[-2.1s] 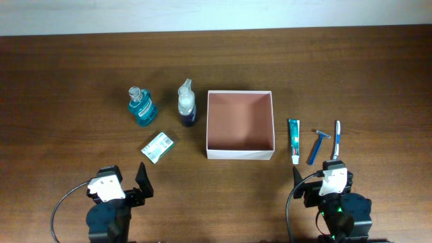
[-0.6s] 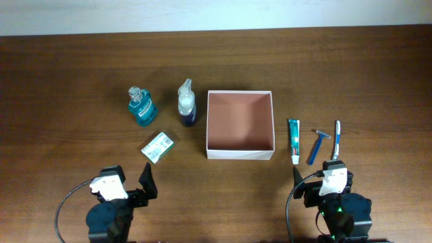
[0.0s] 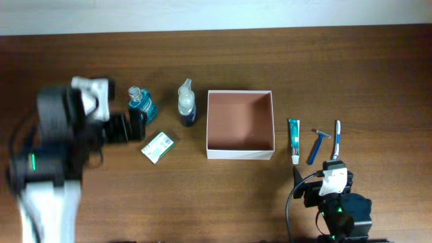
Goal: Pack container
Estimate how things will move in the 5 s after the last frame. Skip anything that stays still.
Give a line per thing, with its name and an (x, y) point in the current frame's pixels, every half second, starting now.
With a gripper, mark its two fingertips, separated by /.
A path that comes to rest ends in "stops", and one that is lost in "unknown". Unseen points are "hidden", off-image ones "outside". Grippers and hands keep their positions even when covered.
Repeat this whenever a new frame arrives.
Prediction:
teal mouthwash bottle: (142, 107) (142, 107) (142, 108) (136, 101) (168, 93) (227, 105) (252, 113) (255, 113) stops
robot's left gripper: (105, 115)/(144, 112) (120, 95)/(151, 96) (131, 101)/(148, 103) (130, 101)/(140, 102) (148, 77)/(161, 80) (235, 89)/(247, 94) (251, 106)/(261, 111) (238, 98)/(267, 116) (188, 73)/(222, 85) (172, 93)/(200, 99) (179, 102)/(191, 104)

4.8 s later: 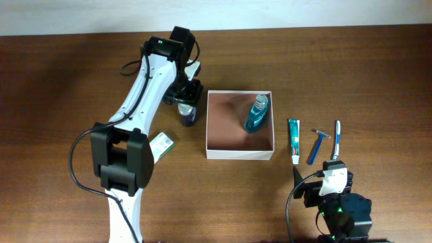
clear pump bottle with purple liquid: (187, 104) (183, 108) (194, 83) (225, 103) (236, 107) (241, 105) stops
green and white soap box: (157, 147) (157, 147) (157, 147) hidden hidden (157, 147) (157, 147) (157, 147) (159, 142) (162, 129) (174, 120)
robot's left gripper: (176, 101)/(195, 105) (176, 104)/(188, 107) (188, 83)/(203, 88) (225, 103)/(237, 109) (224, 99)/(246, 109) (201, 93)/(227, 105) (110, 102)/(148, 107) (138, 141)/(169, 148) (147, 149)/(170, 156) (150, 156)/(164, 160) (175, 109)/(191, 110)

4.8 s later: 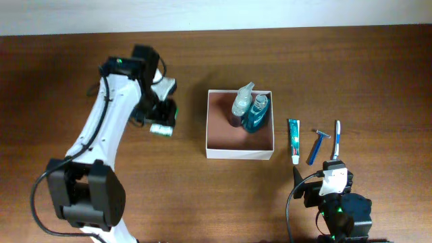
green and white soap box: (163, 122) (190, 116) (217, 111) (221, 126) (221, 134) stops
teal toothpaste tube: (294, 141) (294, 141) (294, 141) (294, 141) (294, 141) (294, 141) (294, 141) (294, 141) (294, 141) (295, 141) (303, 139)
robot's left gripper: (158, 122)/(174, 124) (206, 108)/(221, 111) (211, 110)/(226, 111) (199, 109)/(226, 108) (140, 81)/(178, 80) (80, 124)/(133, 126) (101, 149)/(144, 150) (109, 159)/(149, 161) stops
robot's right gripper: (294, 169)/(327, 163) (294, 169)/(327, 163) (294, 169)/(327, 163) (294, 168)/(327, 163) (294, 168)/(327, 163) (294, 169)/(327, 163) (281, 169)/(305, 165) (296, 141)/(329, 145) (289, 129)/(317, 136) (290, 145)/(303, 148) (299, 146)/(300, 147)

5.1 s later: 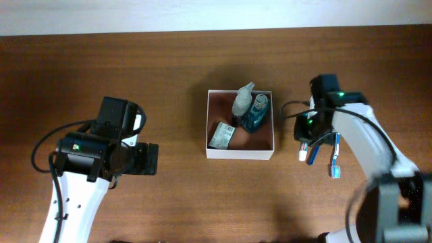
teal toothpaste tube: (304, 138) (249, 136) (238, 142) (241, 146) stops
blue razor: (317, 146) hidden (317, 146) (317, 146) (317, 146) (317, 146) (317, 146) (321, 155) hidden hidden (234, 134)
robot's right gripper: (302, 138)/(303, 138) (251, 144)/(251, 144) (239, 145)/(239, 145) (237, 141)/(255, 112) (324, 106)/(358, 116) (315, 131)/(335, 140) (309, 146)/(318, 152) (318, 159)/(318, 159) (248, 148)/(248, 147) (238, 143)/(241, 130) (288, 99)/(325, 97)

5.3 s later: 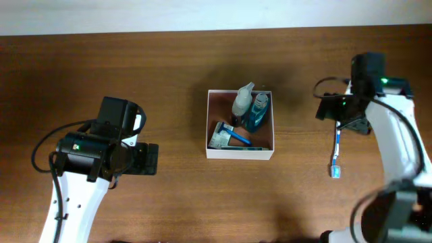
blue and white toothbrush: (336, 149) (336, 149) (334, 149) (314, 146) (259, 132) (239, 141) stops
robot's right gripper: (320, 117)/(349, 127) (328, 141)/(348, 148) (326, 143)/(335, 146) (324, 137)/(324, 137) (243, 136)/(243, 136) (233, 133)/(233, 133) (229, 146)/(240, 115) (229, 104)/(267, 82) (346, 140)/(400, 130) (307, 168)/(344, 165) (296, 174)/(329, 170)

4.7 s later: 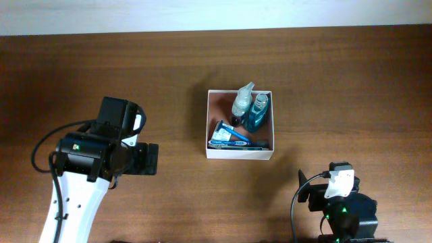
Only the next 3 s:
robot's left gripper: (109, 159)/(149, 161) (109, 159)/(149, 161) (102, 163)/(144, 164) (70, 162)/(114, 151) (110, 176)/(144, 171) stops

